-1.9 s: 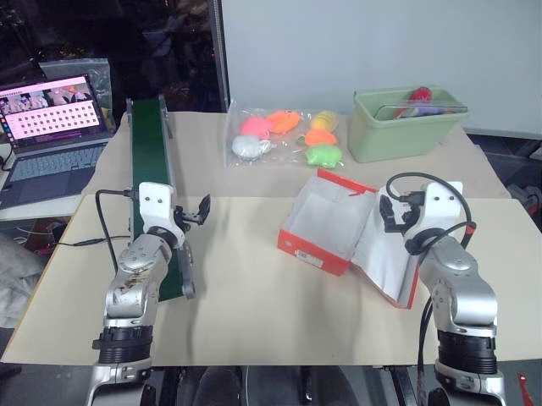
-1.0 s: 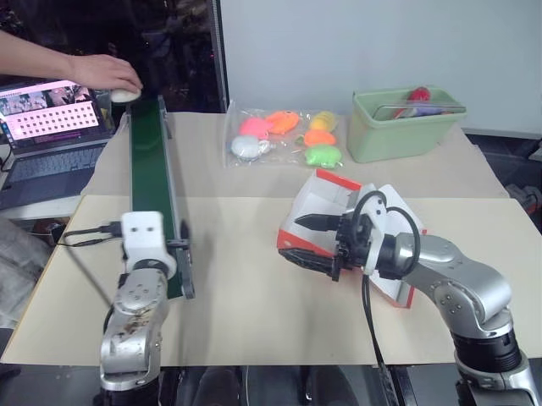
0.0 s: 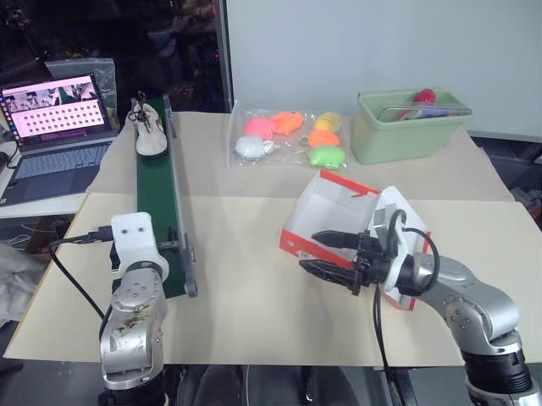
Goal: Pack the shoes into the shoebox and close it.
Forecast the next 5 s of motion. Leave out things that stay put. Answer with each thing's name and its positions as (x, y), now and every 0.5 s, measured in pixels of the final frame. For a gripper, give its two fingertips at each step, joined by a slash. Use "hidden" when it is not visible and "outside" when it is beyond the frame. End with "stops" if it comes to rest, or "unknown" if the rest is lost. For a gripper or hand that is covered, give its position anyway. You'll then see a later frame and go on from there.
white sneaker with brown laces: (149, 129) (152, 157) (153, 179) (153, 200) (154, 213) (158, 156) (246, 150) (262, 158) (264, 157) (259, 157) (258, 158)
left gripper: (122, 228)/(170, 225) (121, 219)/(169, 217) (129, 218)/(170, 216) (136, 216)/(171, 215) (141, 215)/(172, 213) (141, 163)/(178, 164) (227, 161)/(262, 170) (246, 167)/(278, 179) (246, 167)/(276, 181) (243, 169)/(274, 182) (241, 169)/(275, 183)
right gripper: (298, 262)/(311, 236) (296, 267)/(311, 238) (295, 264)/(310, 235) (294, 261)/(309, 232) (294, 255)/(309, 228) (297, 226)/(313, 207) (293, 168)/(303, 174) (269, 154)/(280, 164) (253, 166)/(270, 171) (255, 165)/(270, 170) (257, 164)/(272, 170)

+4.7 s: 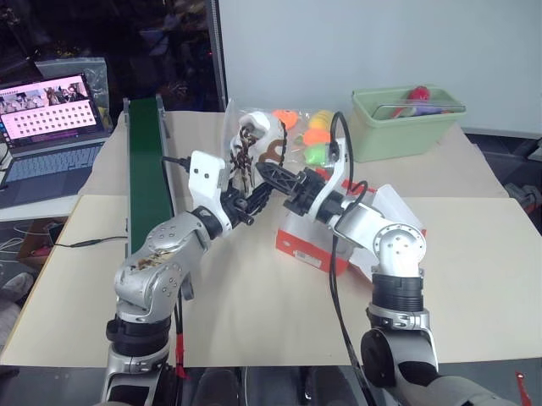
white sneaker with brown laces: (258, 157) (258, 158) (266, 155) (305, 144) (332, 154) (359, 175) (357, 215) (354, 225) (339, 227) (347, 230) (347, 230)
left gripper: (242, 169)/(274, 183) (239, 168)/(275, 184) (239, 170)/(277, 186) (248, 185)/(276, 202) (252, 212)/(266, 247) (279, 222)/(288, 259) (287, 218)/(295, 256) (286, 213)/(295, 251) (253, 206)/(270, 234) (130, 195)/(176, 191) (115, 199)/(162, 195)
right gripper: (256, 165)/(270, 170) (259, 164)/(272, 170) (269, 160)/(282, 166) (307, 146)/(317, 152) (334, 152)/(342, 155) (364, 169)/(371, 166) (362, 206)/(369, 199) (358, 201)/(366, 193) (332, 196)/(343, 183) (292, 260)/(308, 228) (274, 254)/(288, 221)

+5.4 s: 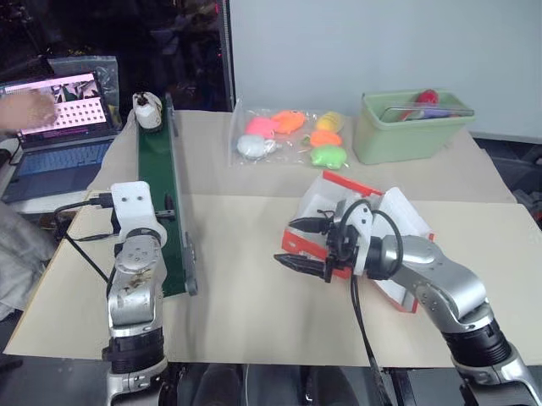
white sneaker with brown laces: (148, 112) (150, 132) (149, 157) (150, 164) (155, 94) (217, 70) (237, 97) (256, 124) (266, 136) (277, 143) (288, 145)
left gripper: (119, 196)/(168, 194) (130, 196)/(176, 193) (129, 192)/(172, 188) (133, 182)/(171, 178) (138, 123)/(174, 123) (196, 105)/(228, 114) (218, 121)/(249, 131) (239, 137)/(269, 147) (250, 144)/(279, 154) (259, 152)/(288, 163) (267, 156)/(296, 169)
right gripper: (274, 256)/(288, 223) (274, 251)/(291, 221) (275, 246)/(295, 218) (277, 231)/(298, 209) (283, 186)/(302, 181) (294, 136)/(308, 151) (287, 137)/(300, 156) (280, 139)/(293, 161) (276, 140)/(289, 163) (271, 132)/(286, 155) (268, 125)/(285, 149)

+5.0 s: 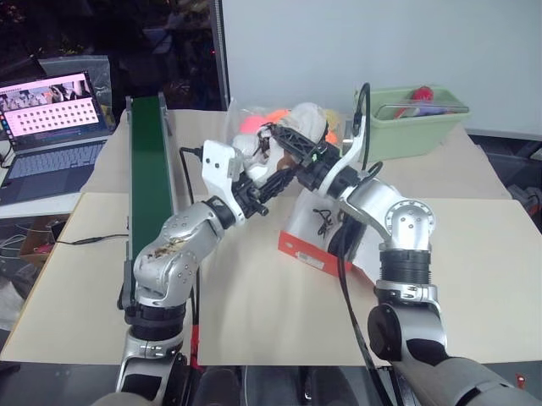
white sneaker with brown laces: (288, 145) (290, 138) (336, 142) (327, 196) (312, 218) (305, 221) (307, 221) (310, 222) (304, 221) (307, 221) (309, 220)
left gripper: (267, 156)/(296, 169) (262, 153)/(298, 170) (247, 178)/(279, 202) (254, 198)/(272, 233) (264, 202)/(279, 240) (266, 206)/(281, 245) (268, 205)/(283, 244) (257, 211)/(272, 247) (252, 211)/(263, 248) (246, 200)/(255, 238) (252, 195)/(261, 233)
right gripper: (268, 125)/(285, 149) (271, 124)/(286, 140) (322, 132)/(329, 146) (317, 187)/(326, 195) (301, 211)/(311, 213) (289, 217)/(298, 214) (304, 178)/(315, 171) (351, 220)/(360, 216) (349, 281)/(356, 278) (360, 282)/(366, 280) (378, 277)/(384, 276)

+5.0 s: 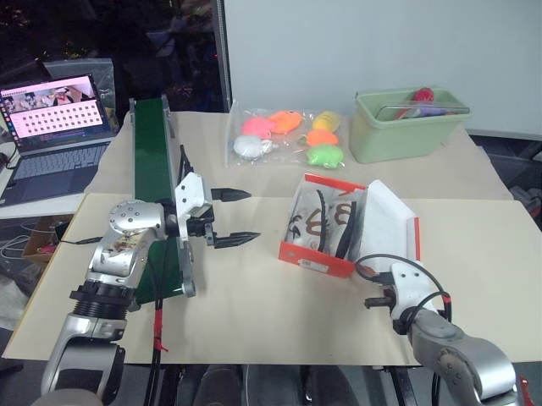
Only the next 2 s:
red shoebox with hinged lid: (350, 234) (365, 222) (369, 208) (337, 215) (326, 220)
right gripper: (378, 277)/(384, 276) (387, 267)/(392, 265) (394, 241)/(401, 239) (331, 225)/(336, 223) (300, 218)/(305, 217)

